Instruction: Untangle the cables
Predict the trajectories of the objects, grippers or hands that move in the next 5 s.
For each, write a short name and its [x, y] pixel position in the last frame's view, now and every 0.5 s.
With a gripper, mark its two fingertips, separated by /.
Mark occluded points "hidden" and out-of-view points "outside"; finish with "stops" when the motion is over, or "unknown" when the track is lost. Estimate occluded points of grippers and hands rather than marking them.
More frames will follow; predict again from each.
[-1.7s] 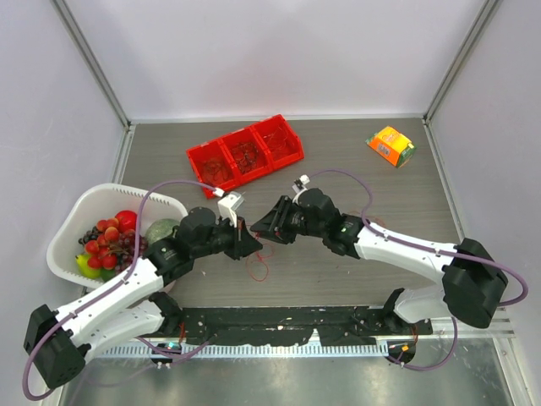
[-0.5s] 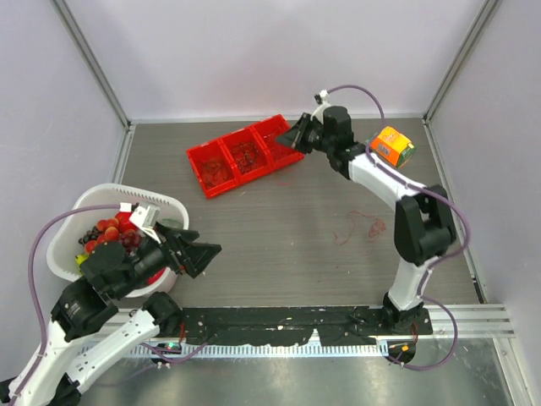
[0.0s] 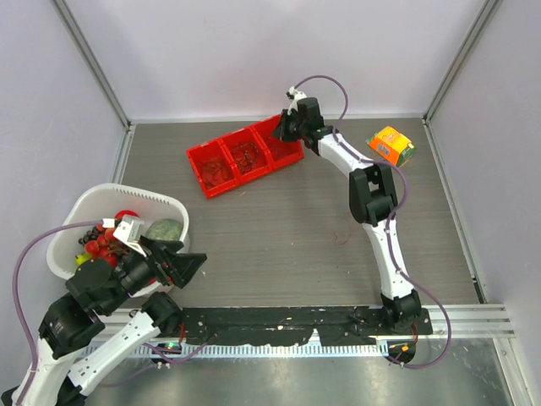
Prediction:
thin red cable: [363, 227] [363, 227] [363, 227] [363, 227] [362, 227] [354, 227] [315, 233] [276, 238] [276, 248] [305, 260] [283, 257]
robot's left gripper: [184, 243]/[206, 254] [184, 243]/[206, 254] [186, 243]/[209, 253] [197, 242]/[220, 252] [221, 245]/[241, 253] [223, 244]/[242, 251] [223, 244]/[242, 251] [222, 244]/[240, 251] [216, 236]/[234, 239] [254, 242]/[267, 243] [256, 245]/[273, 245]
robot's right gripper: [273, 135]/[273, 135] [277, 147]/[282, 147] [290, 130]/[308, 130] [344, 210]/[365, 215] [341, 219]/[348, 221] [316, 224]/[322, 224] [341, 218]/[359, 221] [291, 228]/[292, 228] [281, 239]/[282, 239] [292, 241]/[292, 241] [282, 242]/[293, 244]

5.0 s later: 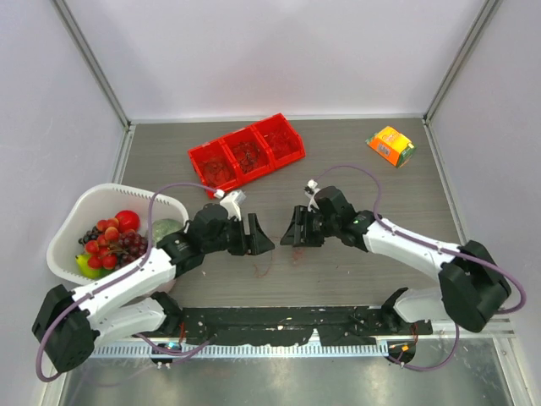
thin red cable: [283, 257] [283, 255] [283, 253] [281, 251] [277, 251] [277, 249] [278, 245] [281, 238] [282, 233] [274, 240] [265, 246]
robot's left gripper: [256, 245]/[273, 245] [265, 252]/[279, 252] [264, 249]/[278, 250] [270, 248]/[272, 248] [270, 250]/[270, 250] [271, 248]/[271, 248] [260, 249]/[260, 249] [240, 252]/[240, 252] [223, 254]/[223, 254] [240, 255]/[240, 255] [247, 248]/[266, 247]
robot's right gripper: [282, 242]/[293, 244] [308, 255]/[314, 256] [300, 261]/[306, 262] [293, 256]/[299, 258] [291, 253]/[297, 255] [284, 257]/[291, 260] [307, 244]/[307, 245] [348, 236]/[348, 236] [389, 204]/[389, 204] [358, 205]/[358, 205] [293, 229]/[293, 229]

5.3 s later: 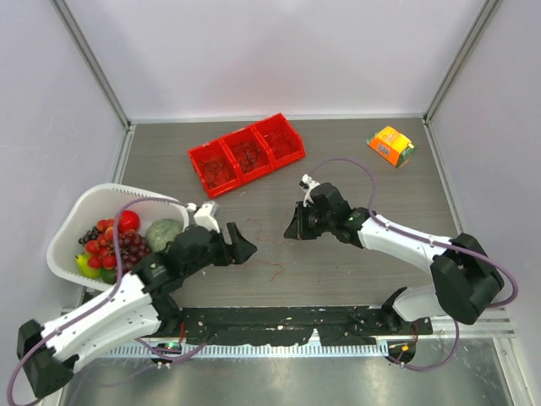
thin red cable: [261, 250] [261, 251] [261, 252] [261, 255] [269, 268] [269, 272] [267, 263] [266, 254] [271, 253] [266, 252] [268, 259]
robot's left gripper: [234, 248]/[254, 247] [206, 233]/[229, 236] [198, 240]/[221, 244] [197, 241]/[220, 245] [203, 241]/[226, 246] [245, 234]/[259, 248] [264, 231]/[274, 243] [263, 239]/[270, 249] [269, 244]/[269, 244] [265, 252]/[265, 252] [267, 257]/[267, 257]
robot's right gripper: [286, 235]/[286, 235] [285, 242]/[304, 238] [260, 257]/[274, 247] [249, 268]/[259, 256] [262, 266]/[262, 265] [255, 263]/[255, 263] [253, 243]/[253, 243] [253, 230]/[253, 230] [250, 229]/[250, 228] [258, 246]/[267, 236] [249, 248]/[255, 240]

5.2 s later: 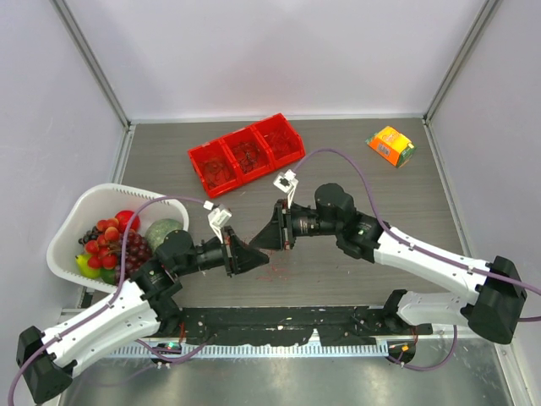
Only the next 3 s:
thin red cable: [269, 261] [270, 219] [281, 147] [282, 141] stops
robot's left gripper: [268, 258]/[268, 258] [237, 235]/[253, 248] [201, 233]/[224, 242] [196, 239]/[218, 247] stops
robot's right gripper: [250, 244]/[251, 242] [258, 199]/[258, 199] [278, 127]/[278, 127] [272, 120]/[272, 120] [276, 139]/[277, 139] [275, 130]/[290, 130] [299, 132]/[318, 132]

